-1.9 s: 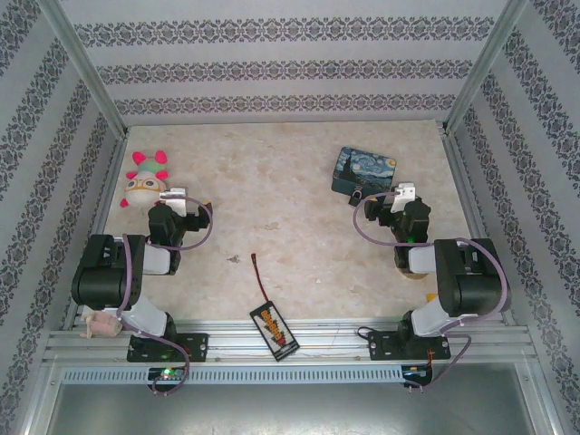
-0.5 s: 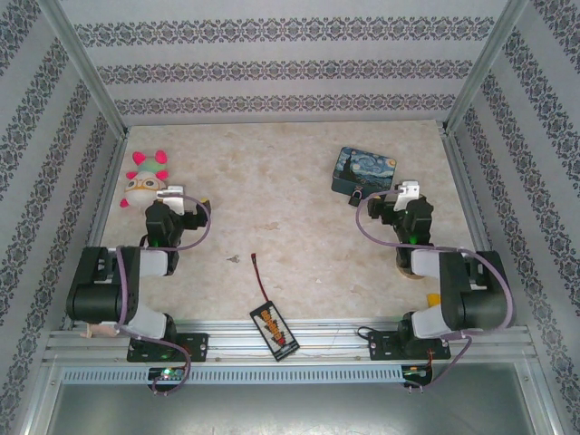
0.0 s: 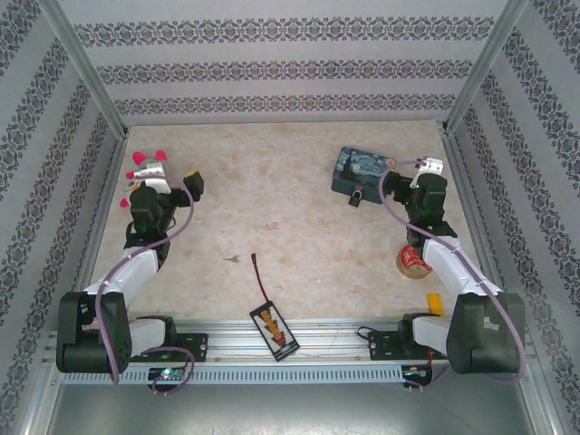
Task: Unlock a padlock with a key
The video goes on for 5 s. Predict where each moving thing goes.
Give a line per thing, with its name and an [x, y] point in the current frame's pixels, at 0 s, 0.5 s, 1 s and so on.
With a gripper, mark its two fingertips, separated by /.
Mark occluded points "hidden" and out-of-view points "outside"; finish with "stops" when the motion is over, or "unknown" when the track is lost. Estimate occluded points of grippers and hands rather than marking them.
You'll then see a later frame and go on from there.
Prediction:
blue Starry Night tin box: [363, 175] [363, 175] [363, 175] [361, 174] [331, 177] [294, 196] [281, 202] stops
small black padlock: [355, 198] [355, 198] [355, 198] [354, 197] [331, 201] [300, 221] [286, 228] [284, 226] [284, 226] hidden hidden
robot's left gripper: [166, 172]/[196, 169] [251, 147]/[277, 145] [310, 158]/[330, 158] [333, 167]/[346, 168] [312, 173]/[318, 173] [266, 204]/[270, 203] [255, 214]/[264, 213] [253, 206]/[275, 203] [197, 189]/[226, 178] [163, 210]/[189, 192] [167, 216]/[191, 198]
robot's right gripper: [395, 169]/[428, 177] [394, 166]/[421, 181] [384, 171]/[403, 181] [375, 171]/[389, 180] [350, 168]/[363, 173] [303, 188]/[316, 189] [292, 198]/[308, 200] [288, 192]/[310, 193] [286, 193]/[307, 192] [233, 254]/[249, 247] [226, 259]/[237, 254]

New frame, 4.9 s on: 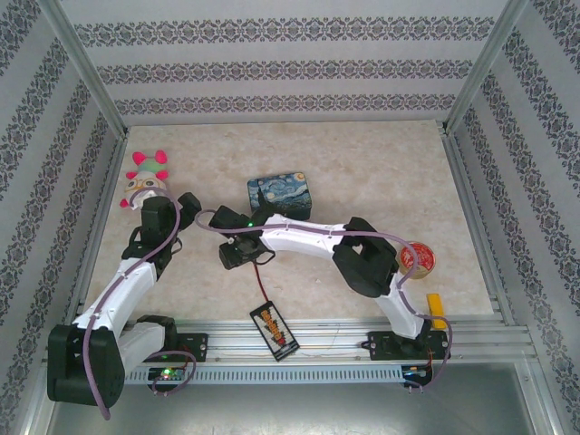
robot's left gripper: [166, 216]/[191, 197] [168, 217]/[192, 199] [168, 217]/[192, 199] [168, 216]/[193, 199] [171, 209]/[196, 194] [186, 201]/[209, 191] [215, 191]/[232, 190] [264, 195]/[272, 197] [275, 200]/[281, 200] [276, 195]/[281, 195] [276, 193]/[280, 193]
robot's right gripper: [227, 259]/[239, 254] [227, 262]/[238, 257] [233, 259]/[239, 256] [243, 252]/[243, 252] [250, 225]/[251, 225] [264, 210]/[265, 209] [279, 201]/[280, 201] stops

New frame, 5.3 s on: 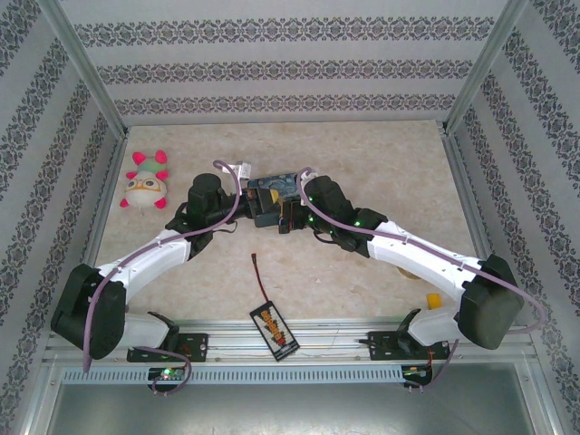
robot's left gripper: [279, 193]/[279, 193] [273, 192]/[273, 192] [266, 194]/[266, 194] [260, 200]/[260, 200] stops
robot's right gripper: [283, 204]/[283, 204] [283, 202]/[290, 201] [272, 224]/[286, 213] [258, 222]/[266, 211] [261, 216]/[270, 205] [264, 212]/[274, 201] [263, 210]/[273, 199] [263, 208]/[271, 199] [264, 207]/[271, 199] [266, 205]/[270, 201] [267, 205]/[268, 204]

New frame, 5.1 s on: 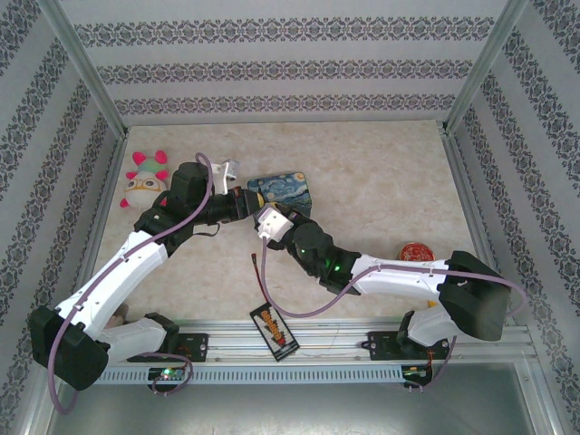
small silver key: [267, 199] hidden [298, 192] [290, 209] [285, 204] [282, 204] [282, 204] [282, 203] [280, 197] [274, 194] [274, 194]
robot's left gripper: [263, 201]/[264, 200] [249, 194]/[264, 189] [232, 178]/[253, 183] [267, 186]/[273, 195] [280, 196]/[280, 205] [286, 191]/[285, 194] [284, 197]/[283, 201] [284, 200]/[284, 200] [282, 190]/[282, 190] [271, 185]/[271, 185] [273, 187]/[273, 187]
robot's right gripper: [267, 205]/[268, 204] [270, 205]/[270, 204] [300, 194]/[300, 194] [291, 211]/[292, 211] [282, 211]/[282, 211] [278, 212]/[278, 212] [278, 212]/[278, 212] [277, 212]/[277, 212] [283, 213]/[290, 206] [312, 211]/[322, 210] [292, 207]/[300, 208]

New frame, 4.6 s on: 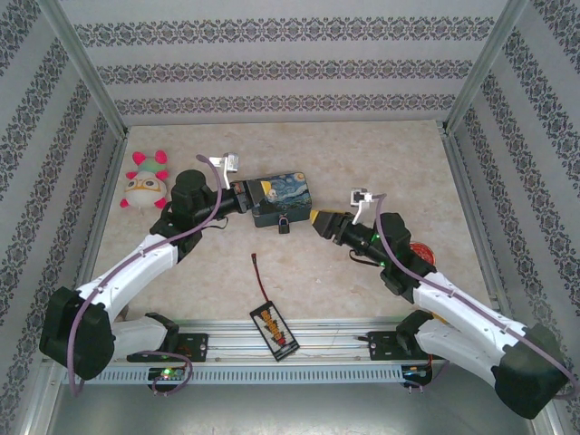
small silver key: [272, 193] [274, 195] [273, 194] [271, 193] [270, 193] [269, 192] [271, 193] [293, 209] [316, 227] [323, 235] [326, 233]
robot's left gripper: [271, 184]/[271, 184] [274, 187]/[274, 187] [274, 186]/[274, 186] [271, 184]/[271, 184] [271, 183]/[271, 183] [269, 183]/[271, 182] [262, 182]/[271, 177] [240, 183]/[257, 179] [250, 223]/[276, 220] [263, 232]/[291, 230] [268, 223]/[293, 221]
robot's right gripper: [312, 210]/[321, 210] [286, 200]/[292, 201] [273, 191]/[276, 192] [273, 188]/[275, 189] [272, 189]/[272, 190] [272, 190]/[272, 190] [273, 191]/[273, 192] [296, 209]/[296, 209] [326, 227]/[326, 227] [328, 239]/[328, 239] [330, 238]/[330, 238]

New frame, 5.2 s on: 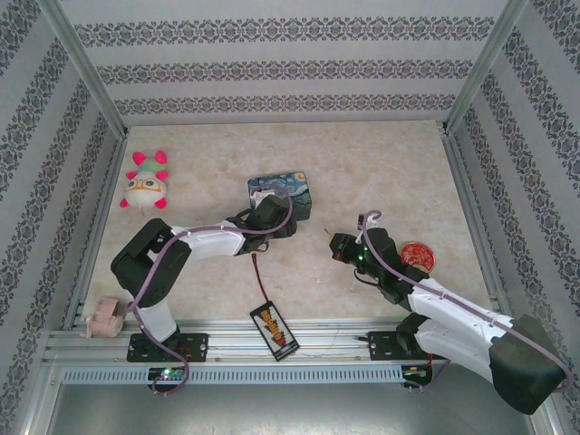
small silver key: [327, 232] [326, 231] [325, 230] [324, 230] [324, 230] [324, 230] [323, 230] [320, 235] [317, 243] [314, 241] [311, 239]
robot's left gripper: [269, 222]/[292, 220] [269, 221]/[290, 220] [272, 219]/[291, 218] [274, 219]/[291, 219] [274, 218]/[291, 219] [277, 216]/[289, 217] [286, 217]/[295, 218] [287, 226]/[295, 224] [284, 233]/[292, 230] [302, 232]/[308, 227] [307, 228]/[312, 223]
robot's right gripper: [332, 235]/[332, 235] [334, 235]/[334, 236] [329, 232]/[329, 232] [329, 232]/[329, 232] [329, 232]/[329, 232] [329, 232]/[329, 232] [327, 231]/[328, 231] [326, 239]/[326, 239] [322, 245]/[322, 245] [316, 249]/[316, 249] [315, 241]/[315, 241]

